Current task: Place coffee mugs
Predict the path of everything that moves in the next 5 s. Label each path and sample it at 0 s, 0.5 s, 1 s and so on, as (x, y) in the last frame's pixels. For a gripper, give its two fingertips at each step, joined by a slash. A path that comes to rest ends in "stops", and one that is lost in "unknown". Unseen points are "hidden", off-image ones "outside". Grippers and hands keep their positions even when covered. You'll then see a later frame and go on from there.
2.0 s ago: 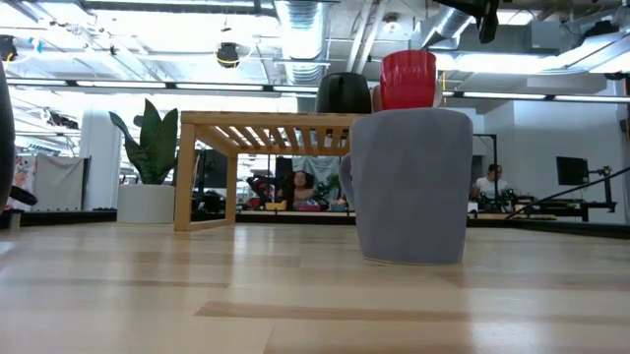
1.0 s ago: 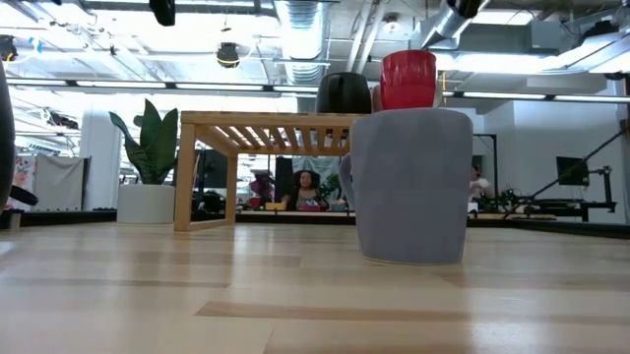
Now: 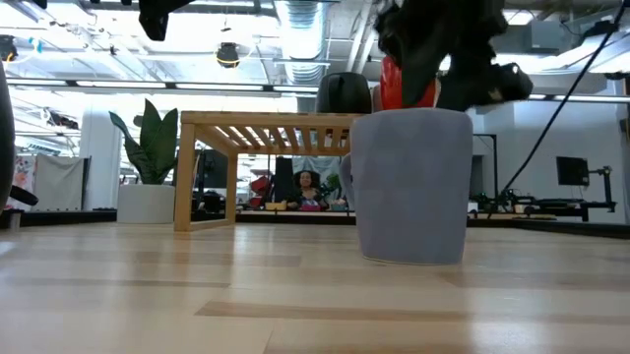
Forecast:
gray faceted mug: (408, 186) (410, 186) (411, 186) (414, 185) (332, 16) (329, 41) (335, 56) (341, 70) (344, 79) stops
robot's right gripper: (410, 108)/(438, 133) (396, 86)/(414, 110) (451, 103)/(469, 118) (441, 165)/(459, 175) (379, 20)/(381, 24) (349, 42)/(351, 43) (363, 72)/(365, 73) (361, 78)/(363, 79) (361, 82)/(366, 83) (348, 79)/(358, 83) (348, 50)/(364, 61)

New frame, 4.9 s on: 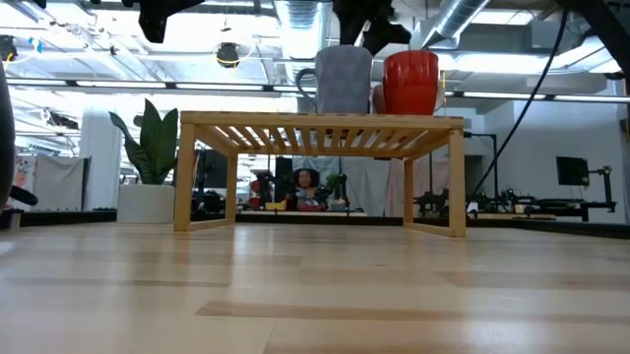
black rounded mug: (3, 143) (3, 143) (3, 143) (3, 143) (3, 143) (3, 143) (3, 143) (3, 143) (3, 143) (3, 143) (44, 119)
robot's left gripper: outside outside outside outside outside outside outside outside outside (35, 56)/outside (16, 129)/outside
robot's right gripper: (345, 60)/(360, 69) outside outside outside outside outside outside outside outside outside outside

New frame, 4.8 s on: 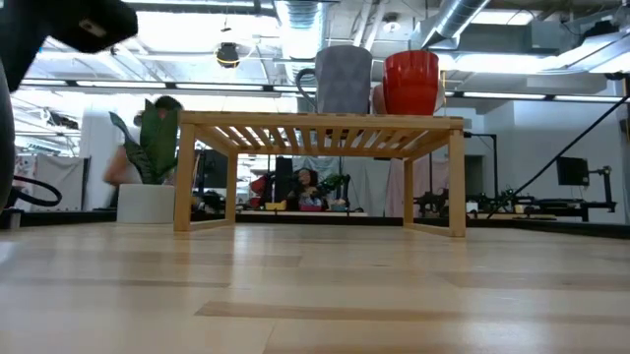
black rounded mug: (3, 143) (105, 84) (207, 25) (244, 69) (265, 92) (274, 99) stops
robot's left gripper: (18, 89)/outside (48, 125)/(43, 123) (211, 6)/(211, 6) (242, 76)/(242, 76) (260, 102)/(260, 102) (268, 99)/(270, 99) (274, 84)/(279, 82) (279, 31)/(286, 22) outside outside outside

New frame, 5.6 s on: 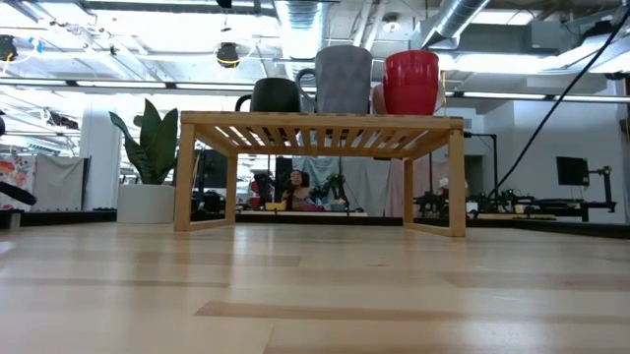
teal mug: hidden (589, 187) (364, 185) (235, 170) (217, 172) (229, 183) (238, 188) (238, 188) (238, 188) (235, 181) (219, 148)
robot's left gripper: outside outside outside outside outside outside outside outside outside (224, 95)/(237, 76) (205, 173)/(224, 163)
robot's right gripper: outside (615, 156)/(617, 158) (370, 158)/(373, 160) (265, 156)/(270, 159) (253, 116)/(261, 124) (248, 111)/(271, 133) (269, 106)/(287, 126) (393, 66)/(400, 76) (497, 44)/(505, 68) (498, 46)/(503, 68) (495, 56)/(501, 77)

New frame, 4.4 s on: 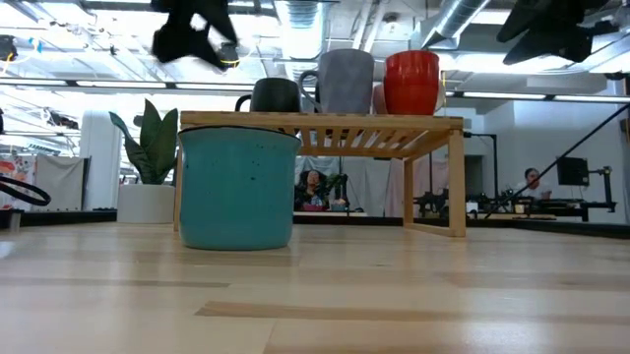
teal mug: (238, 188) (222, 155) (205, 121) (214, 99) (240, 84) (256, 75) stops
robot's left gripper: (230, 71)/(239, 50) (208, 163)/(227, 153) (207, 155)/(210, 153) outside (243, 47)/(243, 47) (248, 65)/(248, 65) (254, 68)/(257, 64) outside outside outside (156, 1)/(156, 1)
robot's right gripper: (501, 40)/(506, 64) (496, 55)/(501, 76) (495, 55)/(500, 76) (492, 55)/(497, 75) (487, 48)/(492, 70) (483, 49)/(490, 70) (482, 50)/(489, 69) (459, 20)/(464, 43) outside outside outside

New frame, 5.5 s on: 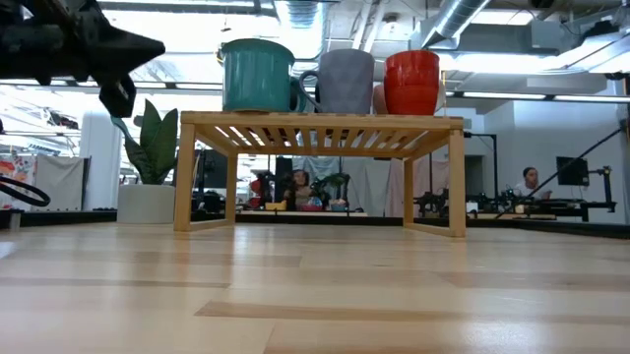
robot's left gripper: (165, 47)/(165, 47) (169, 68)/(169, 68) (164, 104)/(164, 104) (163, 105)/(163, 105) (163, 105)/(163, 105) (163, 95)/(163, 95) (165, 86)/(165, 86) stops
robot's right gripper: outside outside (518, 30)/(518, 30) (509, 82)/(509, 82) (506, 92)/(503, 95) stops

